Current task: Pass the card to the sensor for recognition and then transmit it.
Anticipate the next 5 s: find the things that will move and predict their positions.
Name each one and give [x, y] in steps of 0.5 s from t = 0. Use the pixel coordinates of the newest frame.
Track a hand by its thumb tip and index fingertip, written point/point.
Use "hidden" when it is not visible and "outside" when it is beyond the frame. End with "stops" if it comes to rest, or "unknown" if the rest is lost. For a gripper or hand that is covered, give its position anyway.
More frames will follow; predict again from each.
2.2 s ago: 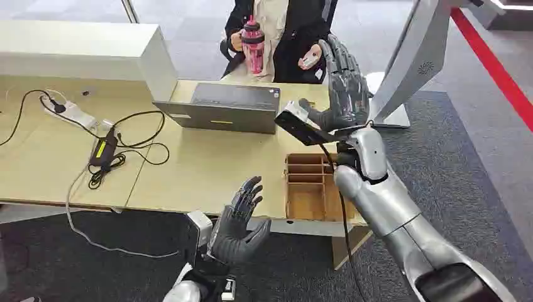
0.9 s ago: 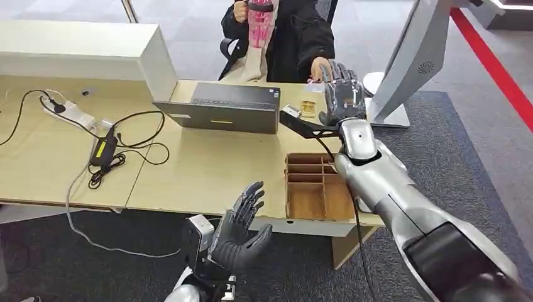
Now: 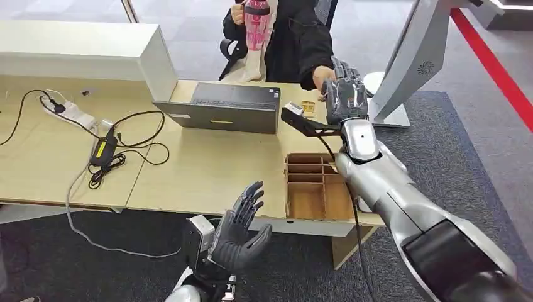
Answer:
white card: [330, 93] [325, 95] [343, 113] [379, 153] [394, 177] [392, 185] [393, 194] [392, 198] [390, 192] [385, 159] [360, 117]
pink water bottle: [257, 23] [257, 23] [259, 21] [258, 35] [257, 56] [256, 66] stops
left robot hand: [270, 226]/[262, 183] [271, 230]/[263, 187] [266, 233]/[257, 191] [260, 235]/[251, 194] [258, 236]/[250, 196] [259, 237]/[251, 196] [258, 237]/[251, 197] [258, 237]/[251, 197] [259, 237]/[251, 197] [263, 239]/[257, 197] [274, 240]/[272, 195]
right robot hand: [324, 90]/[330, 74] [319, 96]/[326, 74] [335, 115]/[345, 93] [371, 152]/[384, 135] [386, 175]/[399, 160] [387, 183]/[399, 170] [387, 192]/[398, 180] [385, 197]/[397, 186] [383, 191]/[395, 179] [378, 159]/[389, 144] [352, 118]/[359, 104]
human hand on the left: [242, 5]/[243, 10] [243, 5]/[244, 10] [245, 4]/[246, 9] [246, 18]/[246, 23] [245, 38]/[245, 44] [244, 49]/[245, 55] stops
human hand on the right: [323, 91]/[333, 88] [321, 88]/[333, 88] [319, 79]/[330, 77] [306, 91]/[315, 91] [295, 108]/[303, 113] [299, 106]/[304, 111] [299, 104]/[305, 108] [298, 105]/[305, 108] [297, 108]/[304, 112] [298, 100]/[310, 106] [312, 74]/[331, 80]

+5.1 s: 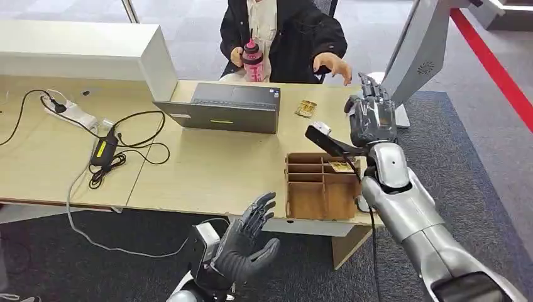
white card: [355, 108] [339, 90] [337, 93] [321, 82] [310, 100] [307, 107] stops
pink water bottle: [253, 63] [253, 65] [254, 65] [254, 64] [255, 64] [255, 63] [254, 59] [251, 37] [250, 27] stops
left robot hand: [277, 240]/[275, 194] [288, 242]/[286, 196] [290, 240]/[288, 195] [289, 236]/[286, 192] [283, 235]/[278, 193] [279, 240]/[273, 198] [276, 245]/[271, 202] stops
right robot hand: [346, 109]/[353, 96] [331, 91]/[337, 76] [332, 95]/[339, 78] [336, 89]/[339, 58] [327, 102]/[325, 69] [324, 144]/[324, 105] [324, 183]/[329, 139] [335, 189]/[337, 145] [339, 191]/[339, 146] [336, 185]/[336, 141] [334, 183]/[335, 140]
human hand on the left: [242, 49]/[242, 55] [240, 51]/[241, 56] [241, 50]/[241, 56] [241, 49]/[242, 55] [243, 49]/[243, 54] [243, 48]/[243, 54] [243, 43]/[242, 49] [239, 18]/[239, 24] [238, 7]/[238, 13] stops
human hand on the right: [315, 69]/[335, 74] [307, 78]/[326, 83] [314, 86]/[332, 91] [314, 76]/[323, 85] [307, 95]/[314, 99] [300, 101]/[312, 107] [296, 102]/[312, 111] [299, 103]/[312, 110] stops

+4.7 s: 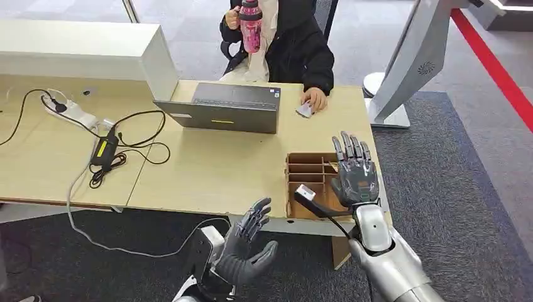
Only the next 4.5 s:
gold and white card: [341, 167] [341, 167] [342, 167] [343, 166] hidden hidden hidden hidden hidden [320, 88]
left robot hand: [275, 242]/[270, 199] [275, 246]/[270, 202] [275, 247]/[271, 203] [274, 247]/[270, 203] [275, 247]/[271, 202] [278, 247]/[275, 201] [281, 246]/[279, 200] [284, 246]/[282, 200] stops
right robot hand: [334, 180]/[334, 138] [335, 184]/[335, 141] [335, 182]/[336, 149] [335, 173]/[337, 157] [335, 161]/[335, 148] [333, 138]/[333, 125] [330, 115]/[332, 102] [328, 99]/[331, 86] [327, 93]/[331, 79] [329, 104]/[330, 71]
human hand on the right: [301, 103]/[312, 109] [301, 103]/[312, 109] [301, 103]/[312, 109] [301, 103]/[312, 109] [300, 98]/[311, 104] [295, 85]/[307, 91] [290, 72]/[303, 77] [293, 65]/[307, 73] [306, 67]/[321, 82] [314, 69]/[324, 86]

